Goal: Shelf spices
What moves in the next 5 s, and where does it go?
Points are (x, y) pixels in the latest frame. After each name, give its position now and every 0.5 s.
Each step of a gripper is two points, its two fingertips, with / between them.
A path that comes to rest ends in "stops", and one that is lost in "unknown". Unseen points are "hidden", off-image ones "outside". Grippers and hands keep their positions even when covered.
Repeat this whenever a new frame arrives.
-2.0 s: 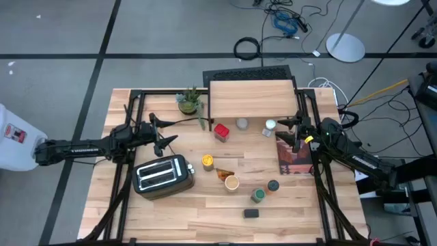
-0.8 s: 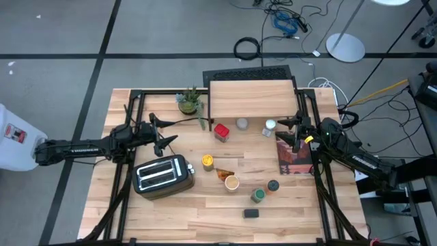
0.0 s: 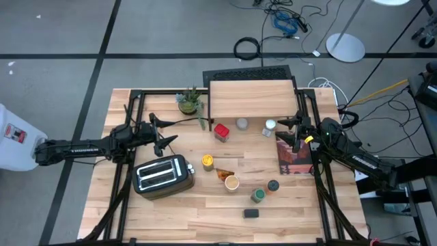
robot's right gripper: (275, 133)/(277, 122) (275, 133)/(277, 122) (275, 133)/(277, 122) (275, 133)/(277, 122) (275, 133)/(277, 122) (275, 133)/(277, 122) (275, 133)/(277, 122) (277, 131)/(278, 120) (299, 113)/(300, 101) (330, 111)/(328, 92) (282, 94)/(281, 78)

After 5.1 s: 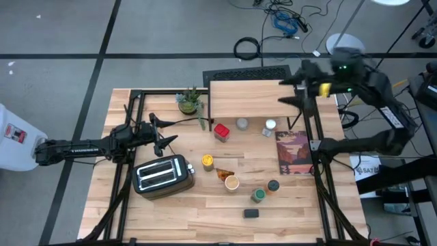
robot's left gripper: (176, 124)/(178, 137) (176, 124)/(178, 137) (176, 124)/(178, 137) (176, 124)/(178, 137) (176, 124)/(178, 137) (176, 124)/(178, 137) (176, 123)/(178, 136) (171, 117)/(173, 130) (171, 119)/(172, 132) (169, 111)/(168, 127) (192, 111)/(193, 126)
robot's right gripper: (278, 101)/(278, 86) (266, 125)/(267, 113) (274, 116)/(273, 98) (261, 97)/(260, 76) (256, 118)/(256, 103) (251, 139)/(251, 126) (249, 139)/(245, 123) (281, 130)/(276, 108) (276, 117)/(269, 93) (267, 123)/(263, 105) (277, 130)/(278, 115)

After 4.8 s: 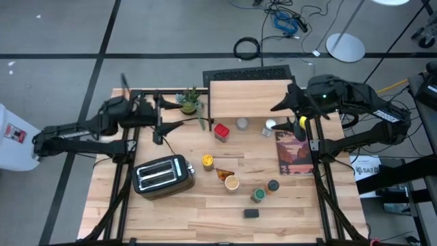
robot's left gripper: (185, 106)/(186, 122) (197, 124)/(198, 138) (225, 136)/(222, 151) (214, 121)/(210, 141) (193, 105)/(192, 126) (186, 105)/(186, 123) (193, 117)/(192, 135) (203, 132)/(200, 149) (208, 148)/(204, 163) (210, 157)/(207, 172) (206, 153)/(204, 168)
robot's right gripper: (272, 128)/(271, 112) (277, 139)/(279, 125) (251, 152)/(250, 138) (242, 135)/(244, 119) (267, 122)/(269, 104) (300, 114)/(301, 95) (305, 115)/(305, 97) (297, 124)/(296, 107) (287, 131)/(287, 115) (285, 133)/(285, 117) (279, 135)/(278, 120)

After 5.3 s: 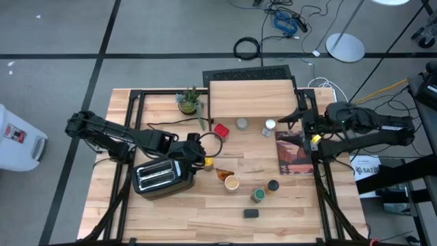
yellow-capped spice jar: (208, 163) (208, 163) (208, 163) (208, 163) (208, 163) (208, 163) (208, 163) (208, 163) (208, 161) (208, 157) (209, 151)
robot's left gripper: (206, 153)/(204, 168) (207, 154)/(205, 168) (209, 155)/(208, 169) (211, 154)/(210, 167) (212, 153)/(211, 167) (209, 153)/(208, 166) (209, 155)/(208, 169) (210, 156)/(208, 167) (209, 155)/(208, 167) (209, 149)/(208, 161) (211, 142)/(210, 154)
robot's right gripper: (278, 138)/(277, 123) (279, 140)/(277, 125) (277, 142)/(276, 127) (276, 143)/(274, 128) (276, 144)/(275, 129) (276, 144)/(275, 129) (276, 144)/(275, 129) (276, 146)/(275, 131) (276, 146)/(275, 131) (271, 146)/(271, 132) (264, 151)/(262, 136)

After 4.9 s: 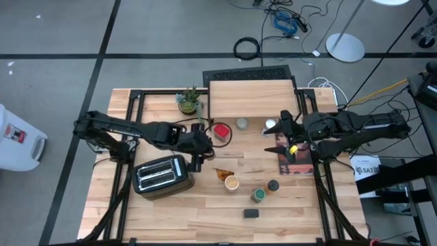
yellow-capped spice jar: (209, 152) (211, 146) (213, 143) (216, 143) (218, 144) (218, 144) (218, 143) (218, 142) (219, 141) (220, 139) (221, 137)
robot's left gripper: (210, 144)/(209, 156) (211, 137)/(210, 151) (213, 132)/(211, 146) (215, 133)/(214, 147) (218, 134)/(216, 148) (218, 136)/(216, 150) (219, 136)/(217, 150) (222, 135)/(220, 149) (224, 134)/(222, 149) (226, 131)/(225, 146) (224, 125)/(223, 141)
robot's right gripper: (265, 149)/(264, 134) (253, 155)/(252, 139) (234, 156)/(234, 140) (221, 154)/(222, 139) (218, 153)/(219, 137) (214, 149)/(216, 136) (215, 147)/(216, 139) (214, 146)/(215, 137) (214, 146)/(215, 137) (215, 143)/(216, 135) (223, 138)/(224, 129)

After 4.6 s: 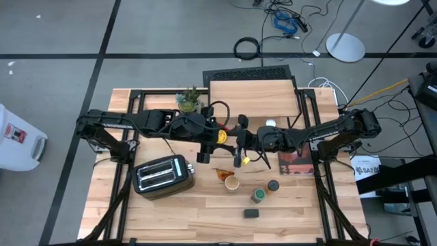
yellow-capped spice jar: (221, 138) (221, 137) (222, 136) (222, 135) (222, 129) (230, 109) (249, 83) (261, 73) (272, 69) (279, 72) (283, 75)
robot's left gripper: (226, 130)/(225, 145) (224, 125)/(223, 141) (228, 127)/(227, 142) (234, 127)/(232, 146) (226, 116)/(225, 136) (214, 112)/(214, 133) (219, 118)/(219, 137) (225, 124)/(223, 142) stops
robot's right gripper: (216, 142)/(218, 133) (223, 138)/(224, 129) (220, 140)/(222, 131) (220, 141)/(222, 132) (220, 135)/(222, 127) (226, 112)/(228, 104) (246, 87)/(248, 80) (259, 77)/(261, 71) (269, 72)/(271, 67) (277, 77)/(279, 72) (280, 78)/(284, 74)

